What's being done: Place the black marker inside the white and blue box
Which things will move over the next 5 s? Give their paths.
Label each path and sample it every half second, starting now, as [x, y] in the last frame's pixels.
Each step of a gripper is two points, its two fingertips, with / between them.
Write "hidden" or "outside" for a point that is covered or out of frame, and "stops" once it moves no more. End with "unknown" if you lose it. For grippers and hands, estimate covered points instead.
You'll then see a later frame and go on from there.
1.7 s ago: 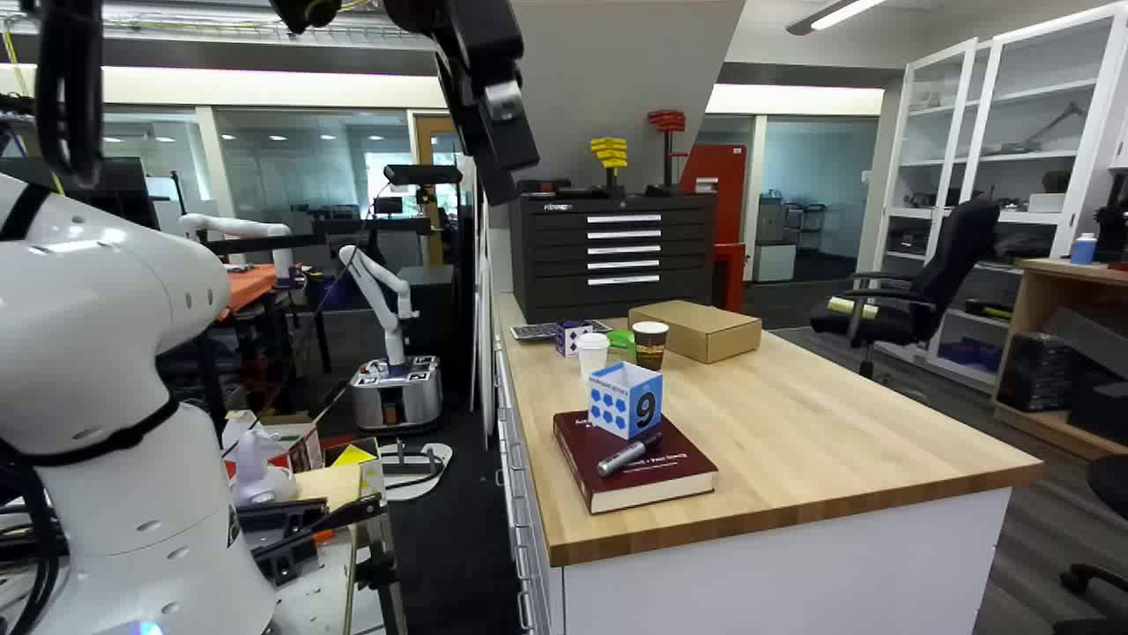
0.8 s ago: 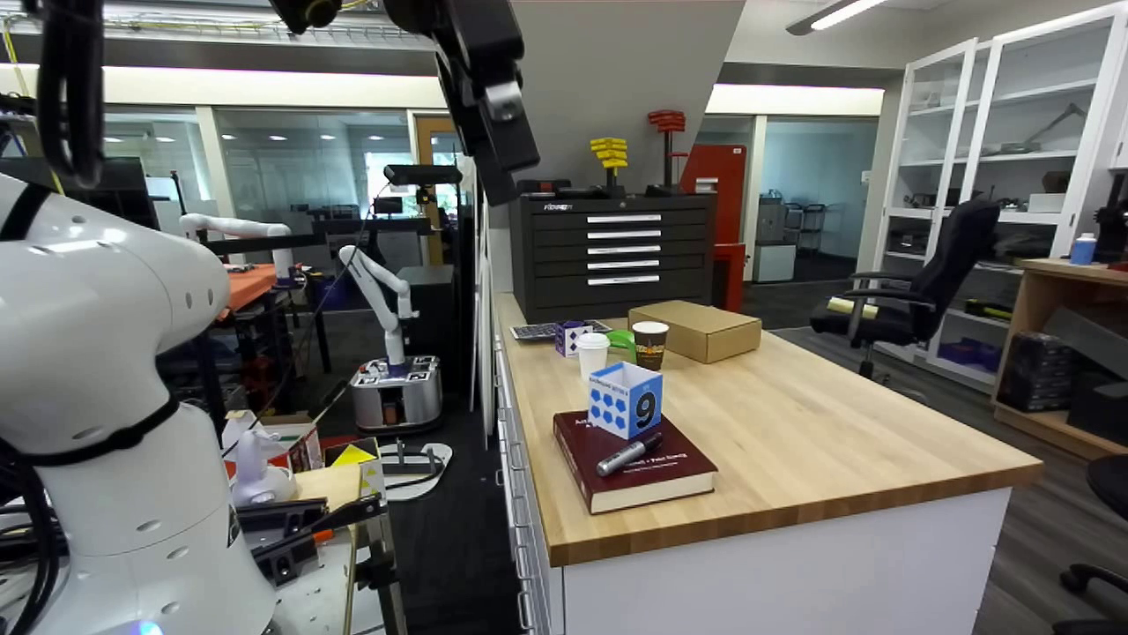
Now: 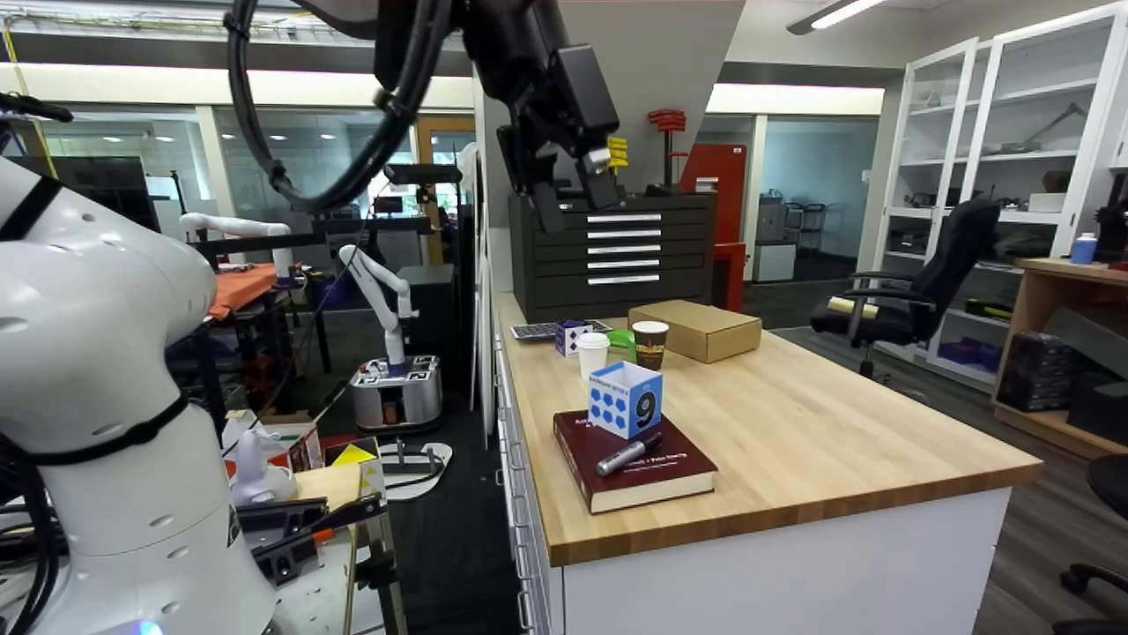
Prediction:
gripper: [604, 209]/[558, 232] [621, 235]/[572, 247] [610, 258]/[563, 262] [597, 270]/[552, 272] [597, 271]/[552, 273] [617, 300]/[574, 296] [630, 355]/[586, 344] [621, 394]/[580, 377] [617, 405]/[578, 386] [618, 418]/[577, 399] [634, 435]/[589, 416]

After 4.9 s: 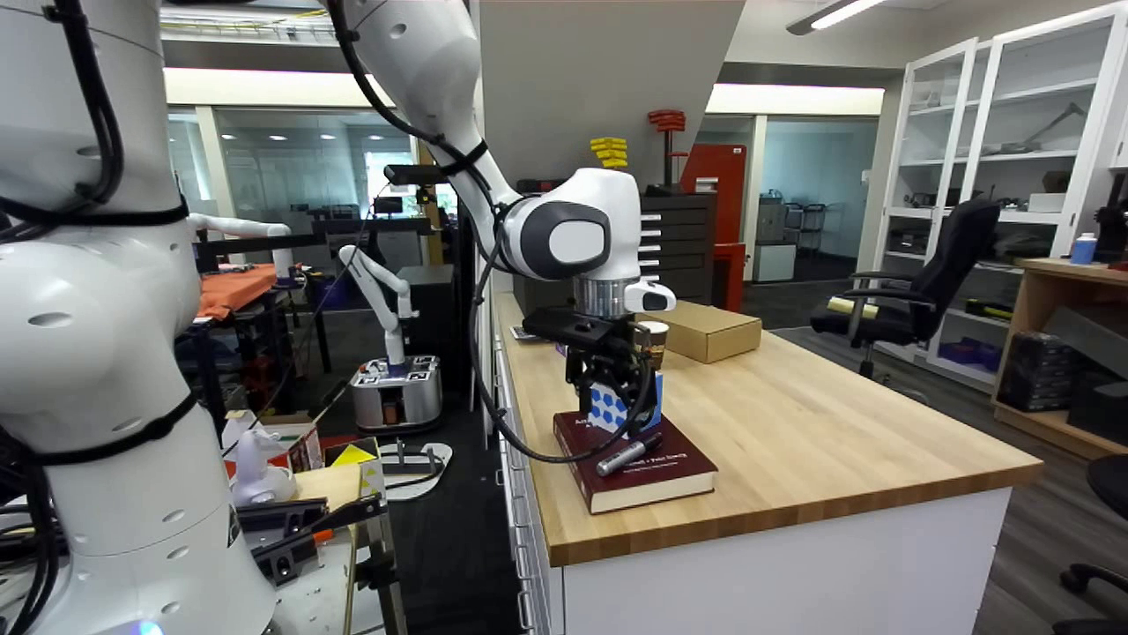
black and grey marker: [629, 453] [629, 453] [629, 453] [629, 453] [628, 453] [641, 443] [654, 433] [662, 396] [641, 354] [628, 342] [618, 340]
gripper: [632, 433]/[588, 414] [637, 446]/[591, 427] [634, 459]/[587, 440] [628, 470]/[584, 449] [626, 472]/[603, 461] [623, 470]/[611, 465] [646, 457]/[633, 453] [668, 416]/[654, 416] [652, 370]/[638, 372] [628, 330]/[613, 332] [611, 325]/[596, 326]

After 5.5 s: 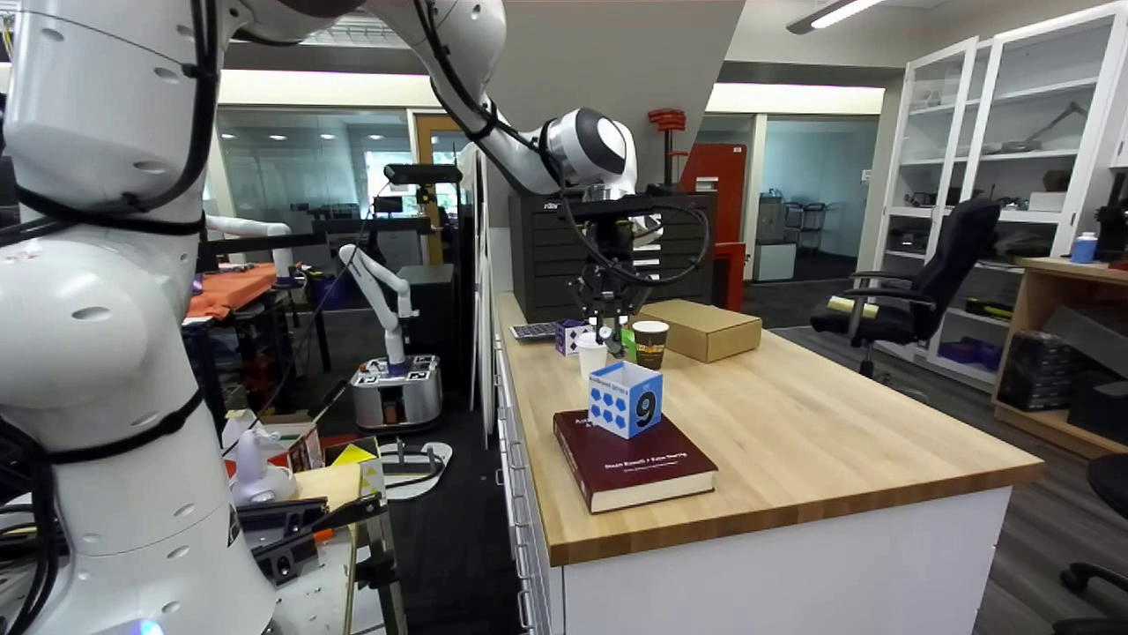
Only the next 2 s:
black and grey marker: [608, 337] [619, 353] [629, 369] [627, 379] [625, 389]
gripper: [617, 343]/[603, 344] [627, 342]/[613, 343] [641, 360]/[627, 361] [660, 354]/[620, 355] [666, 350]/[613, 344]

